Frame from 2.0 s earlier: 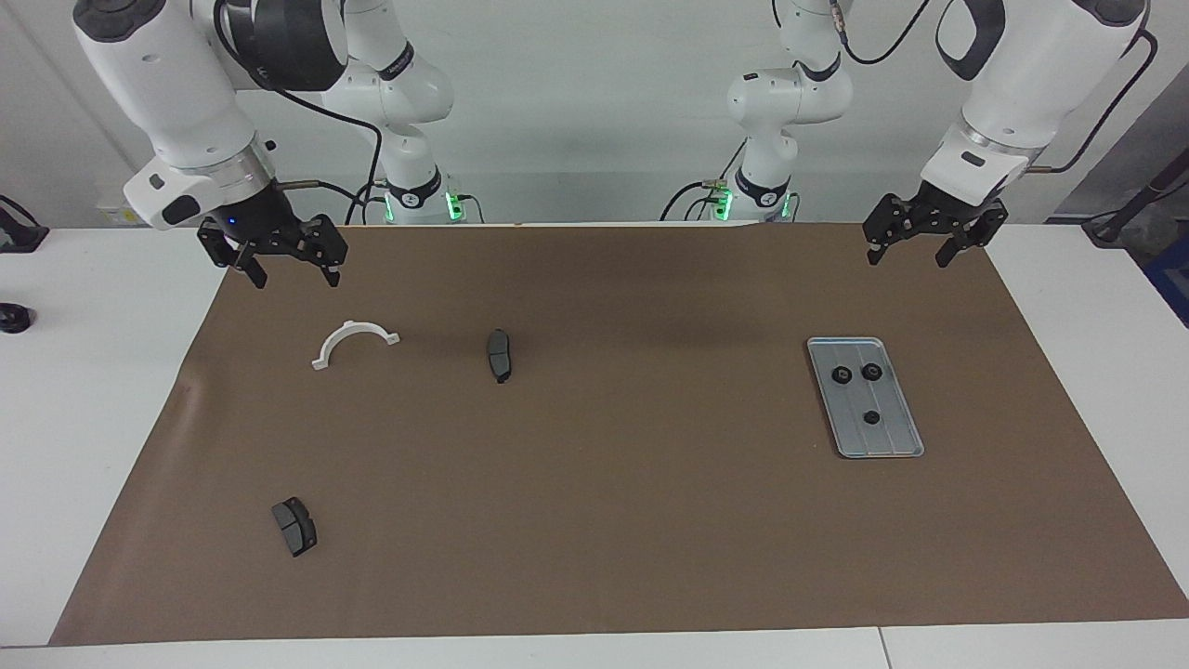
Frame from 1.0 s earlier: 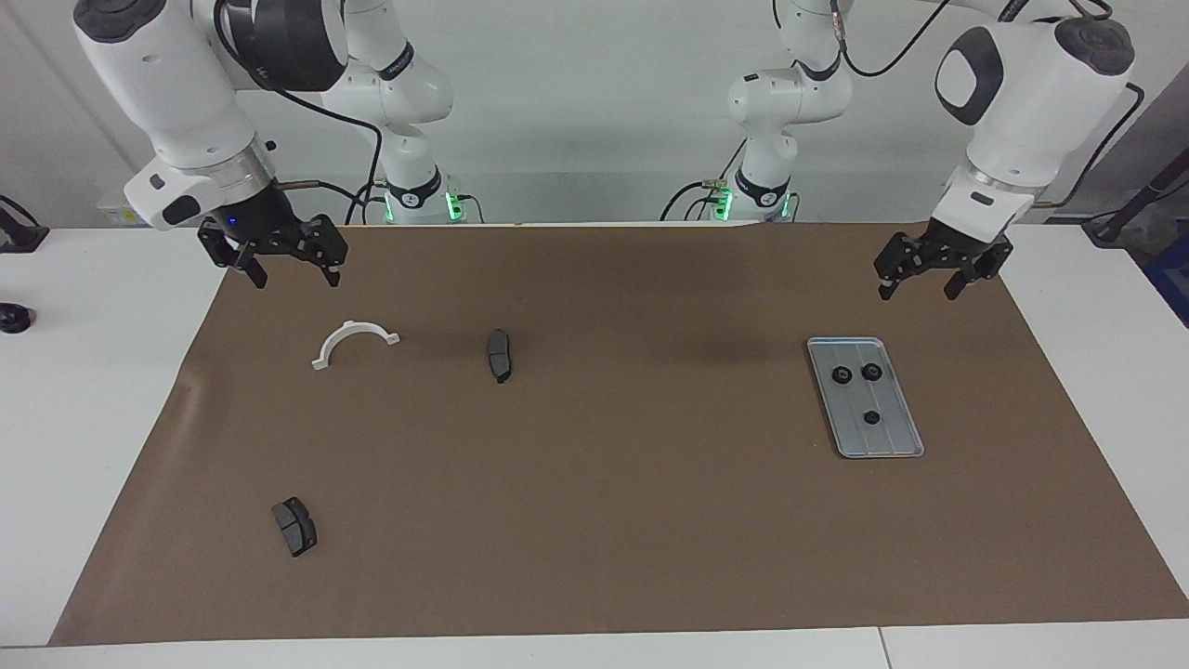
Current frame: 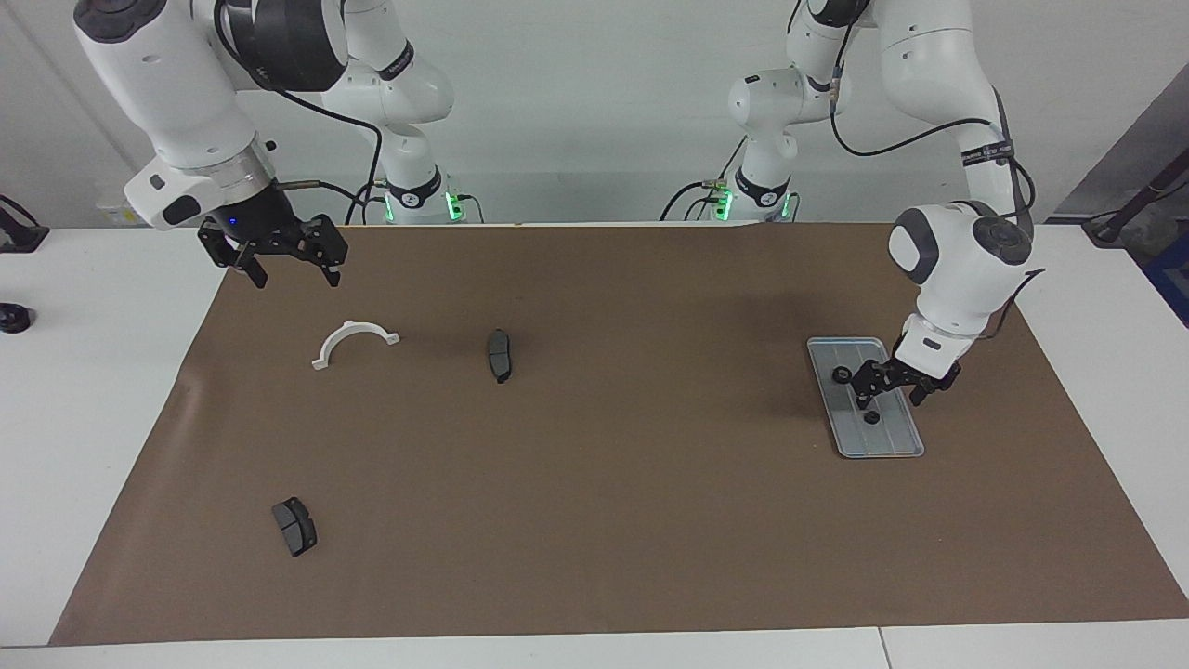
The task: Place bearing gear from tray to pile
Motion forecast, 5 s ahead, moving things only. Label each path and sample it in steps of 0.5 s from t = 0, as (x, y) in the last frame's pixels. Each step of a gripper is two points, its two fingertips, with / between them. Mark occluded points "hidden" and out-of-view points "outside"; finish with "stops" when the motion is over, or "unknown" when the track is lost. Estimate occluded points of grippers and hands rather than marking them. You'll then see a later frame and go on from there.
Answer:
small black bearing gear: (871, 416) (871, 416) (871, 416) (871, 415) (833, 406) (658, 397) (619, 411) stops
robot's left gripper: (863, 409)/(907, 405) (871, 424)/(898, 421) (873, 424)/(890, 422) (876, 423)/(887, 421) (805, 407)/(817, 405) (643, 398)/(655, 395) (611, 417)/(630, 413) (681, 413)/(722, 391) (845, 393)/(882, 368) (846, 381)/(871, 363) (841, 385)/(860, 369)

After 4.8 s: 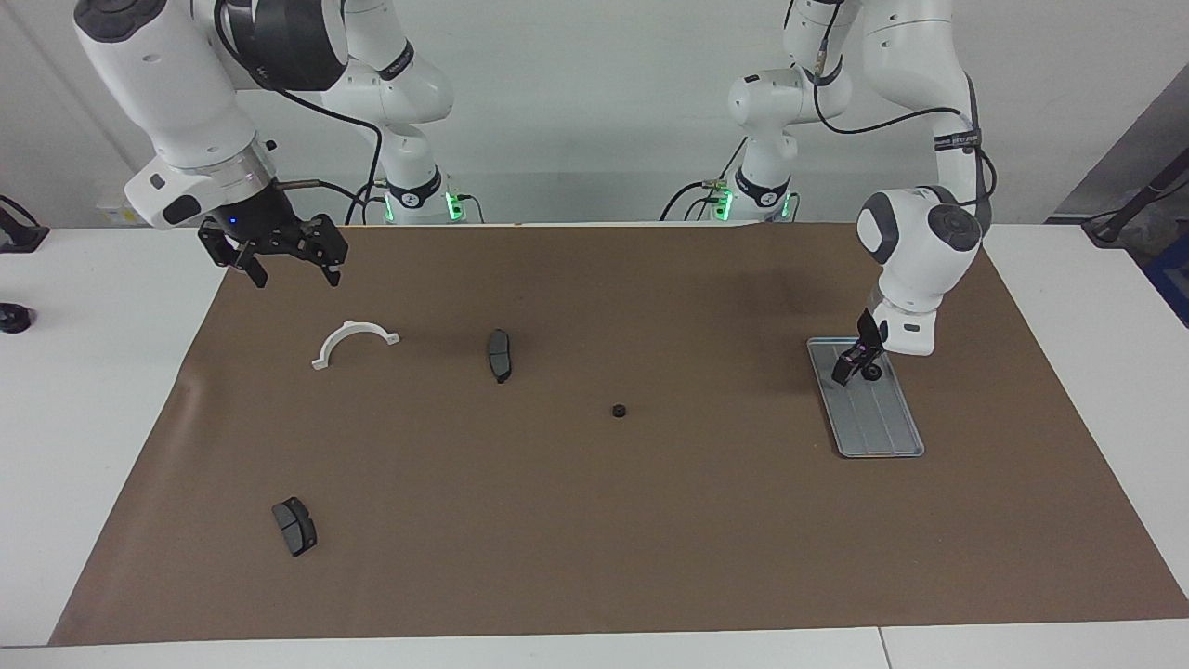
black bearing gear: (842, 374) (842, 374) (840, 374) (846, 374) (856, 371) (860, 355) (852, 349) (850, 349) stops
robot's left gripper: (842, 384)/(861, 369) (839, 385)/(857, 371) (838, 387)/(855, 374) (841, 387)/(852, 378) (860, 383)/(872, 374) (858, 361)/(873, 352) (852, 357)/(868, 348) (850, 357)/(866, 348) stops
robot's right gripper: (265, 281)/(332, 280) (262, 281)/(330, 280) (262, 286)/(331, 284) (366, 313)/(434, 311) (498, 379)/(558, 378) (564, 412)/(618, 417) (583, 415)/(636, 419) (588, 414)/(638, 417) (601, 415)/(632, 416) (611, 415)/(624, 415) (607, 417)/(620, 417)

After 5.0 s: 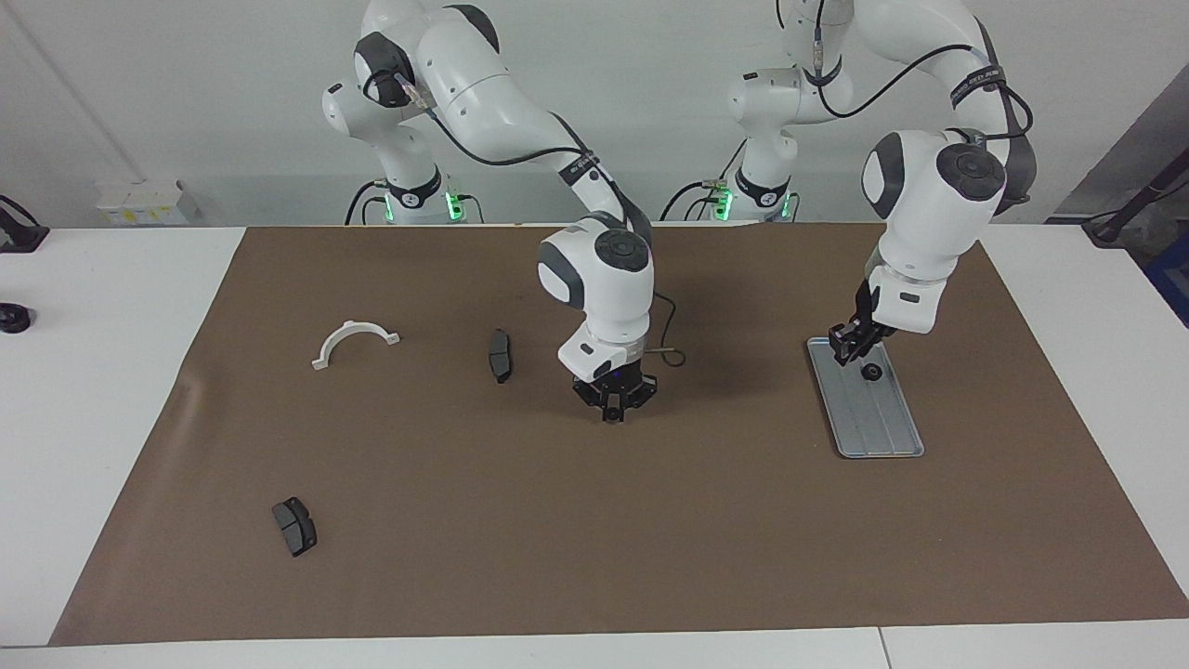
small black bearing gear: (613, 416) (496, 464) (368, 483) (315, 484) stops
black bearing gear: (842, 355) (748, 365) (636, 398) (596, 416) (594, 420) (594, 420) (594, 420) (594, 420) (594, 420) (585, 425) (493, 460)
robot's left gripper: (842, 363)/(858, 355) (739, 376)/(757, 371) (614, 409)/(630, 404) (588, 427)/(604, 423) (597, 427)/(632, 413) (763, 395)/(794, 364) (870, 388)/(899, 360) (867, 381)/(888, 361) (865, 381)/(884, 363) (867, 384)/(881, 369) (871, 385)/(885, 373)
robot's right gripper: (605, 418)/(618, 418) (492, 470)/(507, 471) (345, 484)/(359, 486) (292, 481)/(308, 485) (299, 476)/(343, 486) (425, 474)/(471, 479) (539, 439)/(583, 441) (576, 422)/(617, 422) (579, 420)/(607, 420) (577, 423)/(596, 423) (461, 474)/(482, 475)

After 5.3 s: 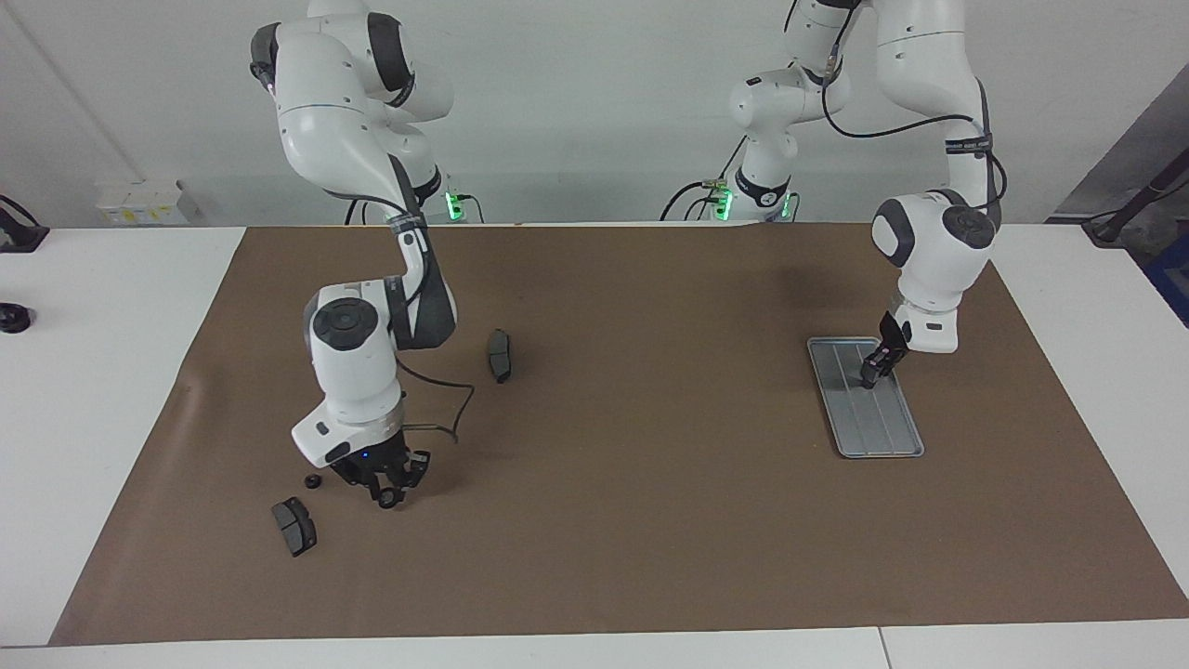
black bearing gear: (869, 374) (875, 374) (840, 375) (670, 380) (607, 398) (602, 414) (602, 414) (602, 414) (601, 414) (592, 420) (537, 443)
robot's left gripper: (871, 386)/(885, 374) (877, 387)/(887, 378) (839, 387)/(854, 379) (630, 391)/(646, 387) (592, 424)/(609, 419) (606, 425)/(648, 410) (745, 392)/(795, 378) (820, 347)/(878, 345) (850, 292)/(913, 293) (869, 278)/(928, 279) (866, 266)/(927, 267)
robot's right gripper: (382, 494)/(404, 495) (352, 498)/(386, 499) (353, 491)/(402, 492) (423, 475)/(473, 475) (454, 466)/(503, 465) (474, 459)/(522, 459) (551, 434)/(597, 431) (580, 413)/(618, 409) (584, 412)/(613, 409) (587, 414)/(604, 413) (546, 439)/(565, 438)

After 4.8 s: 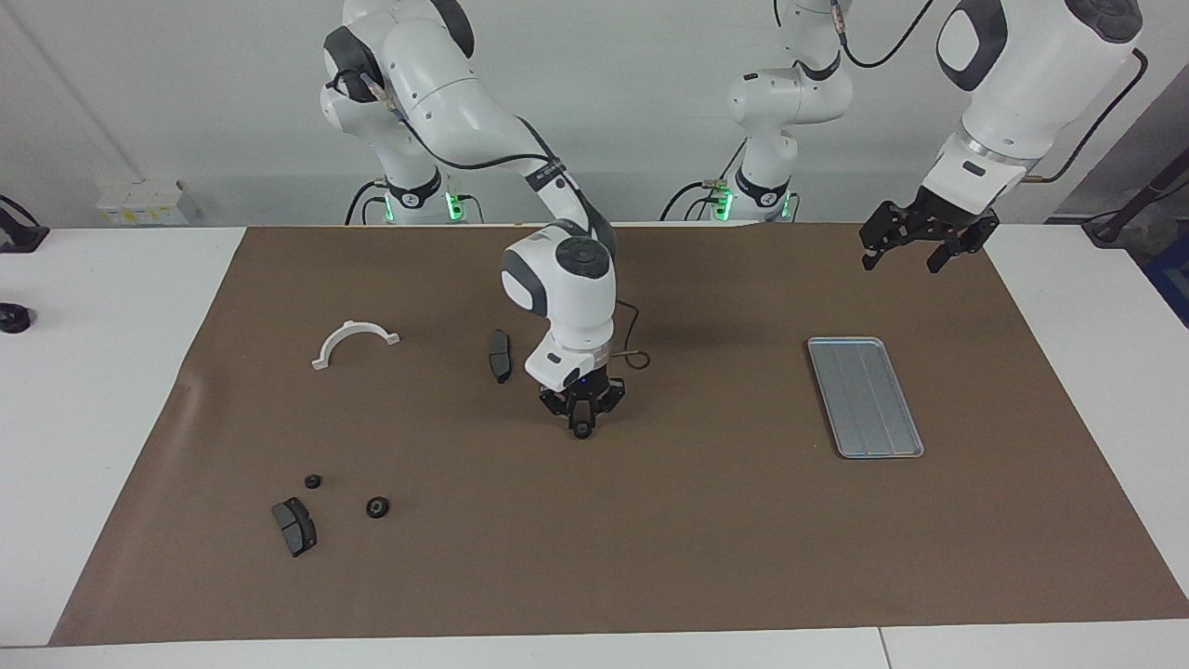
black bearing gear: (582, 429) (458, 466) (368, 457) (372, 439) stops
robot's right gripper: (574, 424)/(591, 423) (458, 460)/(478, 460) (360, 451)/(380, 452) (351, 424)/(379, 428) (330, 376)/(382, 385) (276, 305)/(335, 310) (205, 274)/(271, 277) (195, 282)/(262, 286) (181, 283)/(250, 287) (182, 281)/(252, 282) (223, 276)/(290, 274)

